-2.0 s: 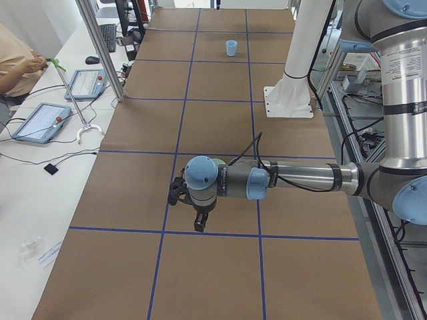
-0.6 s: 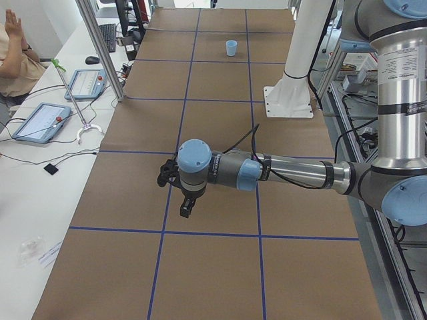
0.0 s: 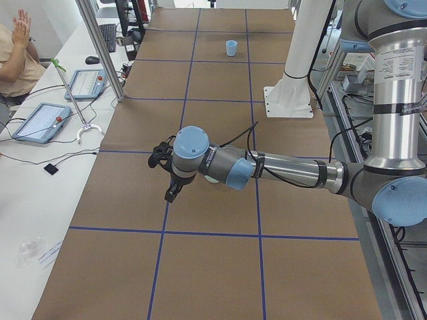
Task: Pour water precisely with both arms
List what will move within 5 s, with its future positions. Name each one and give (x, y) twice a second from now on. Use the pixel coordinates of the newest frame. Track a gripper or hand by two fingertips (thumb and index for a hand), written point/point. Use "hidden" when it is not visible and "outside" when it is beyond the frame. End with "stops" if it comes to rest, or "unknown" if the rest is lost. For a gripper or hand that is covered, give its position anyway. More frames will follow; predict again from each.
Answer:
pale green bowl: (214, 171) (214, 171) (214, 171) (214, 171) (214, 171) (215, 162) (215, 150) (209, 125) (207, 115) (206, 104) (206, 97)
hand on the left: (14, 22)/(21, 15) (9, 18)/(14, 8) (7, 17)/(10, 6) (7, 17)/(10, 6) (15, 21)/(21, 13) (14, 22)/(20, 12) (10, 22)/(16, 11) (12, 21)/(19, 15) (14, 22)/(20, 14) stops
hand on the right: (17, 19)/(21, 10) (14, 19)/(17, 9) (13, 20)/(16, 10) (13, 20)/(16, 11) (18, 19)/(24, 10) (17, 20)/(23, 10) (15, 21)/(20, 10) (16, 20)/(22, 11) (18, 21)/(23, 14) (20, 22)/(25, 17) (21, 24)/(26, 19)
robot's left gripper: (172, 198)/(186, 178) (177, 187)/(188, 168) (187, 186)/(194, 167) (198, 187)/(202, 170) (204, 185)/(209, 170) (208, 181)/(210, 176) (213, 158)/(213, 158) (205, 129)/(205, 128) (205, 109)/(205, 109) (204, 101)/(204, 101) (203, 103)/(204, 99)

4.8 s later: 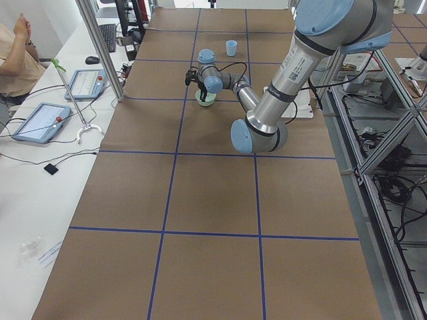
hand on the left: (17, 22)/(22, 14) (16, 23)/(22, 15) (15, 24)/(22, 16) (14, 24)/(22, 14) (12, 23)/(21, 11) (15, 25)/(20, 15) (15, 26)/(19, 18) (13, 25)/(19, 19) (21, 26)/(26, 20) stops
hand on the right: (21, 23)/(26, 19) (21, 24)/(26, 18) (20, 24)/(26, 17) (19, 24)/(26, 14) (17, 22)/(25, 11) (20, 24)/(26, 14) (21, 26)/(27, 18) (20, 26)/(26, 22) (27, 26)/(34, 20) stops
robot's left gripper: (203, 102)/(204, 101) (199, 103)/(201, 93) (195, 110)/(201, 99) (184, 137)/(195, 125) (172, 175)/(185, 160) (169, 205)/(179, 185) (172, 210)/(181, 189) stops
robot's right gripper: (212, 8)/(209, 3) (211, 8)/(209, 3) (210, 8)/(208, 3) (210, 13)/(210, 10) (216, 22)/(218, 19) (226, 29)/(230, 23) (229, 36)/(234, 29) (231, 38)/(238, 32) (232, 44)/(240, 37) stops

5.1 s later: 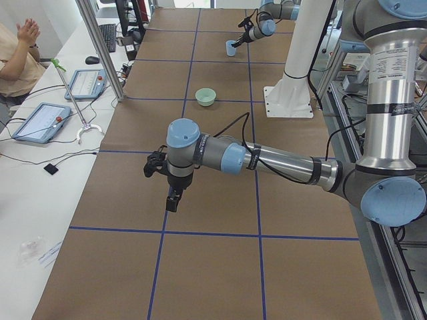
robot's right gripper: (232, 46)/(240, 38) (232, 48)/(240, 41) (232, 50)/(241, 43) (231, 50)/(240, 43) (229, 49)/(238, 42) (227, 51)/(236, 44) (226, 52)/(235, 45) (224, 50)/(233, 44) (223, 50)/(233, 43) stops

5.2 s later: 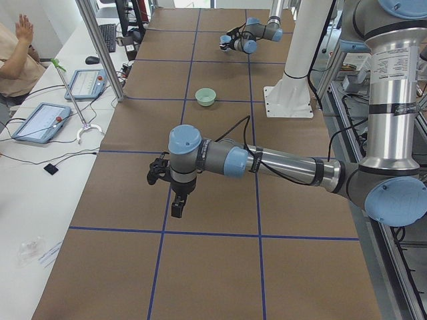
light blue cup: (225, 43) (218, 36) (212, 32) (208, 34) (207, 41) (209, 52) (211, 62) (211, 69) (211, 73) (210, 76) (210, 77)
hand on the left: (17, 25)/(21, 15) (17, 28)/(21, 18) (19, 32)/(24, 23) (28, 38)/(36, 33) (28, 42)/(37, 39) (23, 44)/(31, 42) (18, 47)/(25, 45) (20, 48)/(27, 47) (28, 49)/(35, 49) (36, 50)/(44, 51) (24, 43)/(28, 40)
hand on the right: (22, 25)/(25, 16) (23, 26)/(27, 17) (26, 29)/(31, 22) (32, 40)/(39, 36) (32, 44)/(39, 41) (28, 44)/(35, 40) (24, 43)/(31, 40) (26, 46)/(33, 43) (33, 51)/(40, 51) (40, 57)/(47, 59) (41, 57)/(48, 59)
robot's left gripper: (179, 216)/(187, 195) (191, 219)/(194, 196) (196, 222)/(199, 198) (194, 227)/(199, 203) (196, 230)/(201, 206) (200, 233)/(204, 208) (205, 238)/(208, 212) (209, 241)/(210, 215) (211, 243)/(212, 217) stops
robot's right gripper: (221, 45)/(228, 40) (213, 36)/(220, 31) (207, 36)/(212, 29) (203, 41)/(204, 31) (203, 47)/(202, 38) (208, 63)/(202, 55) (214, 73)/(206, 66) (215, 78)/(206, 71) (214, 80)/(205, 73) (216, 83)/(207, 77) (217, 84)/(208, 77)

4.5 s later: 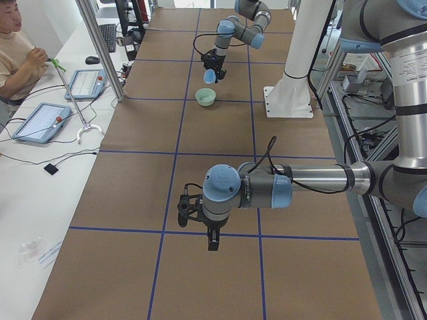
light blue cup: (210, 76) (210, 77) (210, 79) (209, 79) (208, 79) (206, 76) (203, 63) (200, 50) (197, 36) stops
hand on the left: (36, 50)/(44, 51) (23, 43)/(28, 40) (11, 36)/(12, 30) (4, 32)/(4, 24) (5, 32)/(5, 24) (7, 33)/(7, 25) (15, 40)/(17, 35) (23, 48)/(27, 46) (31, 57)/(38, 57) stops
hand on the right: (40, 57)/(47, 59) (41, 57)/(48, 59) (41, 57)/(48, 59) (41, 57)/(48, 59) (41, 57)/(49, 59) (41, 57)/(49, 59) (38, 55)/(45, 58) (33, 54)/(41, 56) (29, 53)/(37, 54) (28, 52)/(35, 51) (27, 51)/(33, 48)
robot's right gripper: (216, 83)/(207, 77) (217, 84)/(208, 77) (216, 85)/(207, 78) (216, 85)/(207, 78) (214, 86)/(206, 79) (211, 84)/(203, 77) (205, 70)/(198, 64) (195, 51)/(190, 45) (196, 42)/(193, 37) (199, 38)/(197, 32) (199, 38)/(196, 33)

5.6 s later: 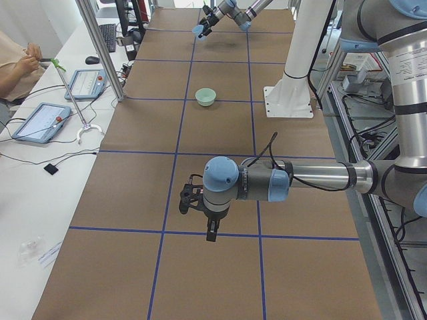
light blue cup: (199, 33) (200, 34) (201, 40) stops
hand on the left: (30, 57)/(37, 60) (30, 57)/(37, 61) (30, 57)/(37, 60) (30, 57)/(37, 60) (30, 56)/(38, 59) (34, 58)/(41, 62) (37, 62)/(44, 65) stops
hand on the right: (26, 50)/(31, 44) (26, 50)/(31, 43) (26, 50)/(31, 43) (26, 50)/(31, 43) (26, 50)/(32, 44) (31, 53)/(38, 50) (38, 56)/(46, 58) stops
robot's left gripper: (211, 236)/(216, 211) (211, 236)/(216, 211) (212, 236)/(216, 212) (212, 237)/(216, 212) (212, 237)/(216, 212) (212, 231)/(216, 207) (197, 215)/(202, 191) (179, 182)/(184, 161) (177, 146)/(182, 128) (180, 122)/(183, 107) (186, 107)/(188, 95)
robot's right gripper: (199, 38)/(196, 32) (199, 40)/(197, 34) (201, 41)/(198, 35) (201, 41)/(198, 34) (200, 37)/(196, 30) (195, 30)/(192, 23) (194, 26)/(192, 20) (197, 15)/(196, 11) (202, 7)/(200, 1) outside outside

